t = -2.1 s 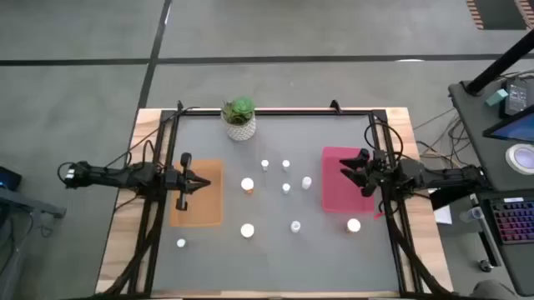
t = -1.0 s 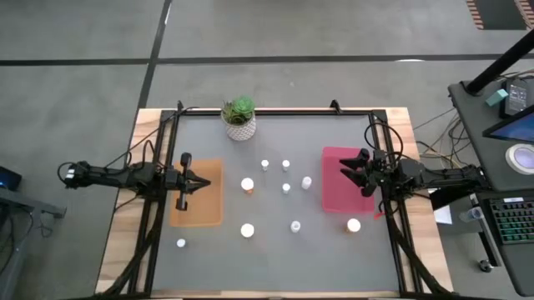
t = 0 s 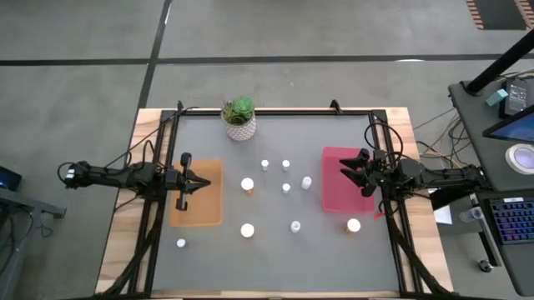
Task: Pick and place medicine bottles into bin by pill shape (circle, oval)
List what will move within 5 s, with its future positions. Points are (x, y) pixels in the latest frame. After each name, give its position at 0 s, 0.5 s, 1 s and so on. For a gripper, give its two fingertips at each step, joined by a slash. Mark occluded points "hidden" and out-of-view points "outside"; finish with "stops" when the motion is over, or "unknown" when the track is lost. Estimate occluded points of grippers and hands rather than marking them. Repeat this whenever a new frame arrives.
robot's left gripper: (212, 185)/(212, 185) (212, 185)/(212, 185) (194, 169)/(194, 169) (191, 166)/(191, 166) (190, 158)/(190, 158) (200, 152)/(200, 152) (231, 156)/(231, 156) (251, 165)/(251, 165) (252, 180)/(252, 180) (251, 179)/(253, 187) (247, 175)/(248, 190)
robot's right gripper: (340, 171)/(339, 163) (343, 164)/(342, 156) (345, 153)/(348, 144) (345, 153)/(350, 143) (351, 148)/(354, 139) (354, 145)/(358, 135) stops

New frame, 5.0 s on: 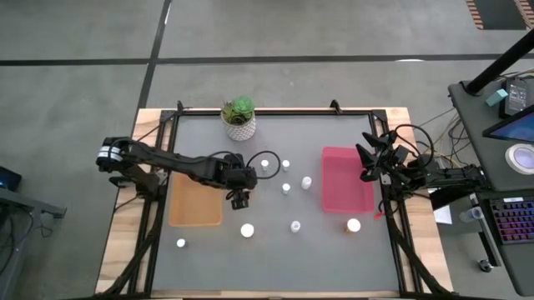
robot's left gripper: (247, 175)/(248, 190) (246, 176)/(248, 190) (247, 178)/(248, 189) (248, 178)/(249, 188) (251, 178)/(252, 188) (233, 174)/(236, 184) (203, 168)/(210, 175) (192, 169)/(199, 176) stops

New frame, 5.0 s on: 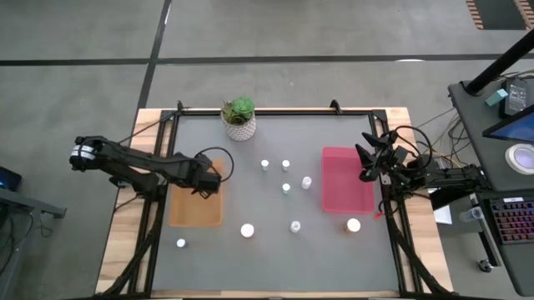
robot's left gripper: (192, 169)/(202, 179) (225, 167)/(231, 181) (243, 174)/(244, 190) (234, 164)/(235, 179) (226, 160)/(228, 175) stops
robot's right gripper: (353, 145)/(359, 135) (354, 145)/(359, 134) (355, 147)/(359, 135) (332, 145)/(336, 134) (304, 144)/(311, 135) (287, 147)/(296, 139) (278, 158)/(285, 151) (279, 158)/(286, 151) (278, 159)/(286, 152) (278, 166)/(286, 158) (280, 166)/(285, 160)

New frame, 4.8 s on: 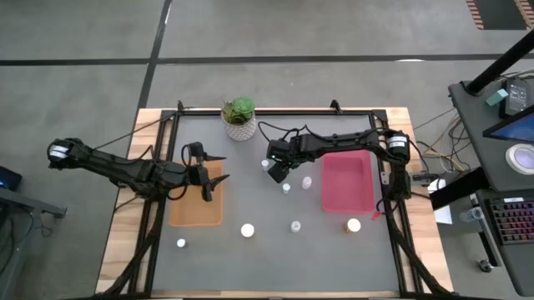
robot's right gripper: (279, 166)/(286, 159) (281, 165)/(284, 161) (280, 165)/(284, 161) (282, 163)/(286, 159) (294, 158)/(298, 154) (320, 158)/(325, 154) (335, 159)/(340, 157) (332, 160)/(337, 158) (331, 161)/(338, 157) (330, 158)/(338, 154) (322, 160)/(329, 154)

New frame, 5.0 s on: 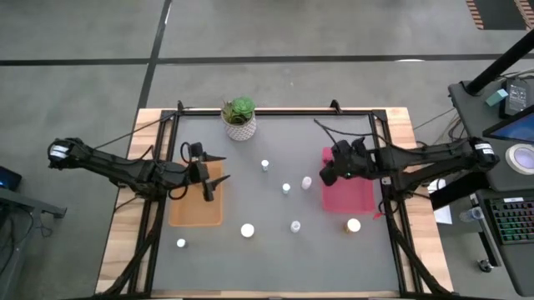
robot's left gripper: (226, 159)/(230, 174) (236, 162)/(240, 176) (250, 165)/(254, 181) (261, 175)/(262, 191) (268, 197)/(267, 214) (248, 225)/(249, 242) (250, 226)/(250, 242) (247, 222)/(248, 240) stops
robot's right gripper: (322, 160)/(329, 154) (306, 177)/(308, 167) (321, 173)/(322, 164) (334, 173)/(335, 164) (346, 176)/(347, 167) (353, 173)/(355, 165) (357, 169)/(359, 161) (357, 168)/(359, 161) stops

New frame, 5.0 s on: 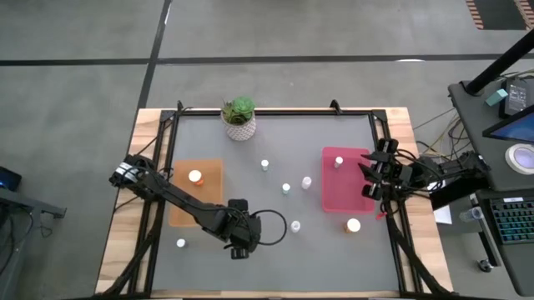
robot's left gripper: (249, 225)/(249, 236) (238, 210)/(238, 223) (212, 177)/(215, 188) (205, 167)/(209, 177) (209, 166)/(212, 176) (214, 169)/(217, 179) (214, 169)/(217, 179) (214, 167)/(217, 180) (224, 160)/(226, 175) (247, 160)/(248, 177) (239, 152)/(242, 169)
robot's right gripper: (355, 165)/(357, 158) (354, 165)/(356, 158) (354, 164)/(356, 157) (354, 164)/(356, 157) (354, 164)/(356, 157) (354, 164)/(356, 157) (354, 163)/(356, 157) (353, 163)/(356, 156) (352, 160)/(354, 153) (337, 160)/(339, 154) (319, 165)/(321, 159)

